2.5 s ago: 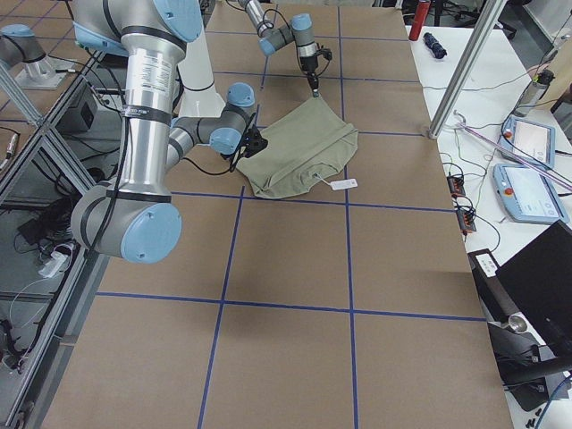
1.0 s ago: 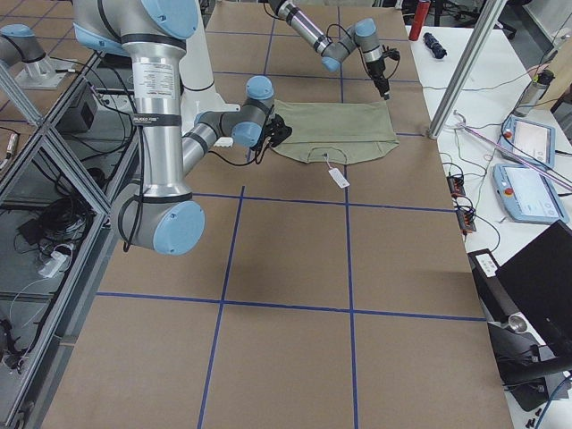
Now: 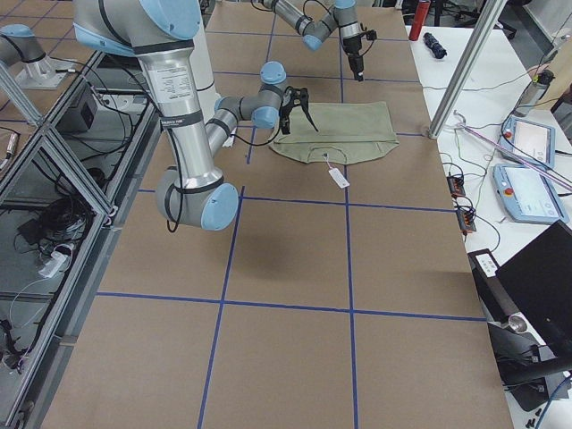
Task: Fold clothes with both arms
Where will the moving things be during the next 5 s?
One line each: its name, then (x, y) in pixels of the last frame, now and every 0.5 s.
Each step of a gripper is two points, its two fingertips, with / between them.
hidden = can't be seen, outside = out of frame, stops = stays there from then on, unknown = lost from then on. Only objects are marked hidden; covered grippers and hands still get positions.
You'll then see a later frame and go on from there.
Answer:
robot's right gripper: (288, 116)/(288, 133) (284, 125)/(288, 139) (282, 131)/(286, 143) (277, 135)/(281, 145) (279, 140)/(280, 141) (282, 143)/(282, 143) (269, 149)/(270, 149) (265, 143)/(265, 146) (267, 135)/(268, 150) (275, 137)/(268, 151) (277, 142)/(268, 154)

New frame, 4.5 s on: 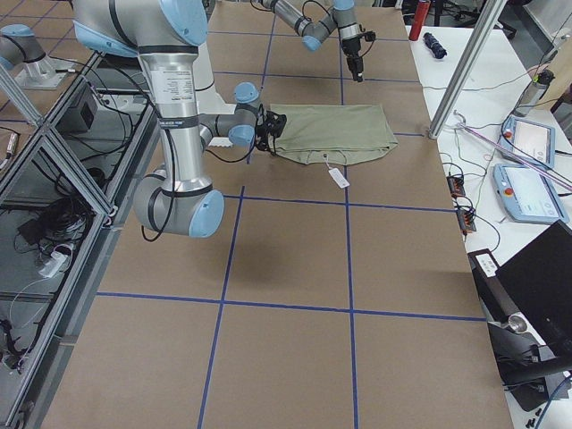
robot's left gripper: (356, 82)/(360, 83) (356, 82)/(360, 83) (356, 81)/(360, 83) (355, 81)/(359, 82) (353, 79)/(357, 80) (334, 83)/(339, 83) (288, 95)/(294, 96) (269, 104)/(274, 106) stops
robot's right gripper: (274, 137)/(268, 151) (277, 142)/(268, 154) (277, 142)/(269, 153) (273, 150)/(273, 150) (273, 146)/(273, 147) (271, 145)/(270, 146) stops

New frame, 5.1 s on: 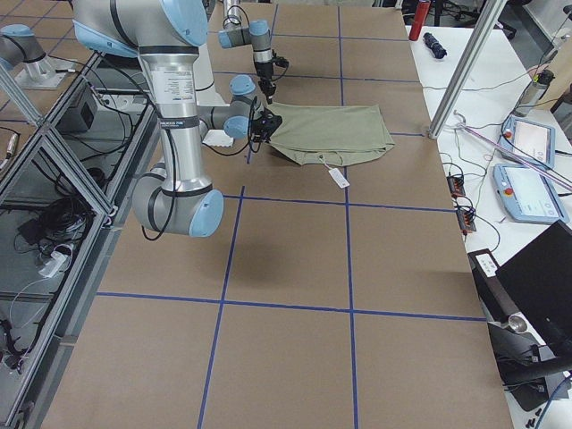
olive green shirt: (328, 133) (315, 136) (312, 135) (308, 133) (315, 137) (323, 140) (324, 139) stops
robot's left gripper: (269, 105)/(270, 105) (264, 92)/(264, 92) (257, 78)/(257, 78) (257, 70)/(257, 70) (289, 75)/(289, 75) (326, 86)/(326, 86) (351, 96)/(351, 97) (364, 90)/(370, 93) (365, 75)/(369, 80) (361, 45)/(358, 52) (360, 17)/(355, 25)
robot's right gripper: (268, 142)/(268, 143) (254, 142)/(254, 142) (245, 133)/(244, 134) (264, 122)/(263, 122) (298, 122)/(298, 123) (325, 134)/(325, 135) (342, 149)/(342, 150) (363, 156)/(359, 167) (378, 168)/(374, 187) (386, 205)/(386, 229) (381, 241)/(385, 269)

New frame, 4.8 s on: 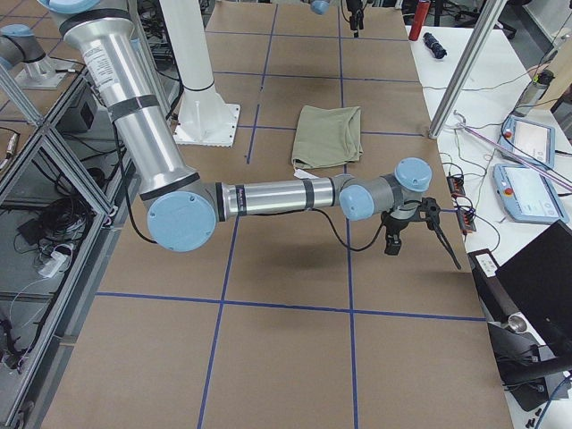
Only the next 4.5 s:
robot's left gripper: (360, 30)/(356, 37) (358, 5)/(353, 13) outside/(343, 2) outside outside/(334, 2) outside/(332, 2) stops
robot's right gripper: (385, 228)/(388, 254) (372, 250)/(377, 278) (359, 254)/(364, 283) (353, 255)/(357, 284) (347, 250)/(351, 278) (344, 254)/(347, 284) (342, 257)/(344, 286) (340, 260)/(341, 290) stops

